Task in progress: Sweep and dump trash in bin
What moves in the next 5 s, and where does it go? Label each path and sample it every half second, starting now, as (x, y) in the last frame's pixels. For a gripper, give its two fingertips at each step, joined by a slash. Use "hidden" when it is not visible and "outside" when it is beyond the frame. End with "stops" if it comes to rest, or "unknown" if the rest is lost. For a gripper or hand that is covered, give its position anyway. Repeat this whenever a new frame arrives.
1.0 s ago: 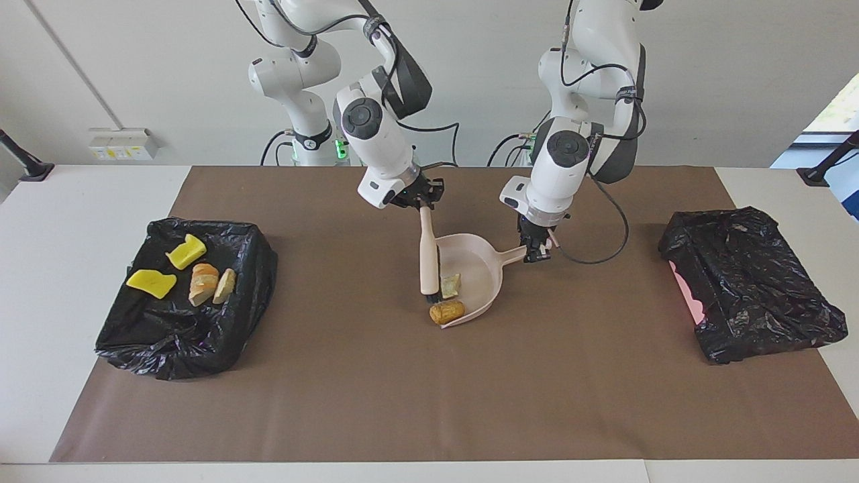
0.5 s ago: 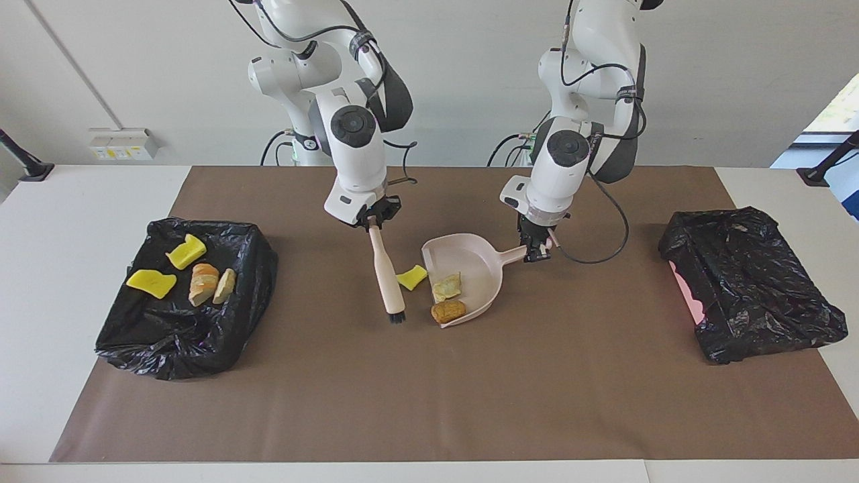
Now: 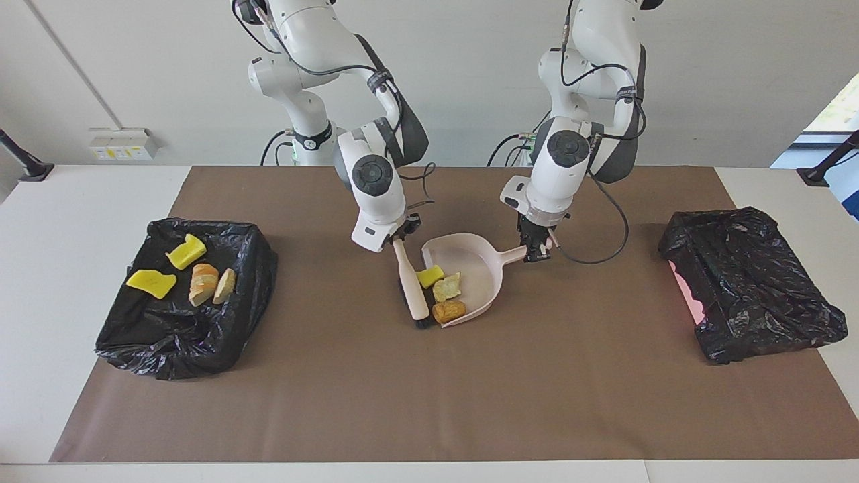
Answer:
beige hand brush: (409, 279) (444, 271) (422, 242) (421, 214) (433, 200) stops
pale pink dustpan: (467, 274) (467, 274) (481, 278) (550, 266) (646, 240) (735, 233) (788, 230) (811, 234) (830, 237) (844, 229) (823, 228)
yellow sponge piece: (429, 275) (465, 266) (480, 268) (546, 257) (637, 230) (719, 222) (769, 216) (780, 225) (787, 235) (788, 234) (767, 243)
pale yellowish food scrap: (447, 287) (469, 281) (485, 283) (554, 273) (653, 246) (745, 235) (795, 228) (773, 244) (735, 274) (738, 286) (738, 286)
golden brown nugget: (448, 310) (475, 299) (488, 303) (559, 293) (666, 265) (767, 251) (815, 244) (800, 265) (777, 295) (782, 303) (782, 303)
robot's left gripper: (523, 250)/(527, 261) (523, 251)/(528, 262) (538, 256)/(543, 267) (618, 250)/(623, 261) (710, 212)/(719, 223) (790, 193)/(805, 201) (842, 175)/(858, 182) outside outside outside outside
robot's right gripper: (394, 241)/(403, 239) (432, 231)/(441, 228) (416, 201)/(426, 200) (417, 171)/(427, 171) (427, 165)/(436, 165) (427, 170)/(435, 170) (421, 171)/(444, 171) (400, 191)/(434, 193) (357, 205)/(394, 208) (293, 193)/(335, 195) (236, 175)/(280, 180)

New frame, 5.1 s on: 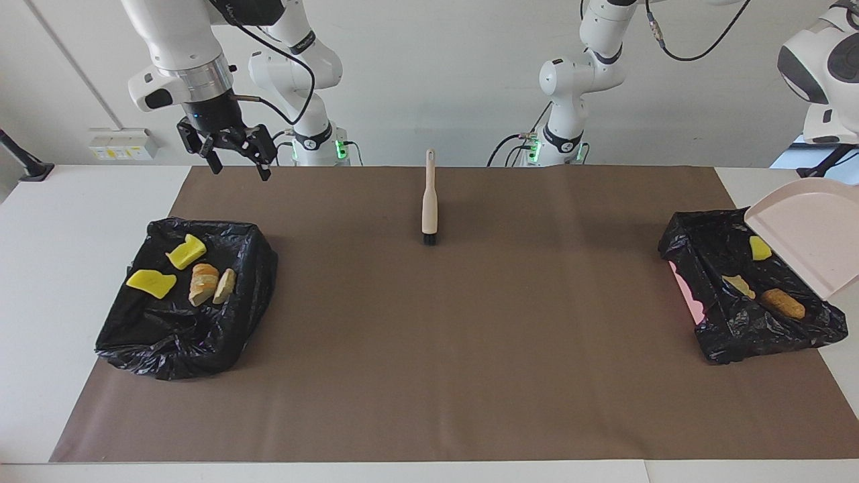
pale pink dustpan: (815, 229) (747, 271) (664, 306) (561, 331) (477, 346) (441, 350) stops
robot's left gripper: outside (804, 199)/(821, 207) (692, 229)/(710, 235) (559, 260)/(574, 263) (467, 274)/(481, 276) (433, 289)/(446, 290) (432, 293)/(464, 295) (507, 260)/(551, 265) (610, 187)/(660, 195) (659, 154)/(711, 161) (652, 155)/(704, 162)
robot's right gripper: (221, 171)/(266, 178) (212, 165)/(257, 172) (205, 156)/(251, 162) (193, 161)/(240, 166) stops

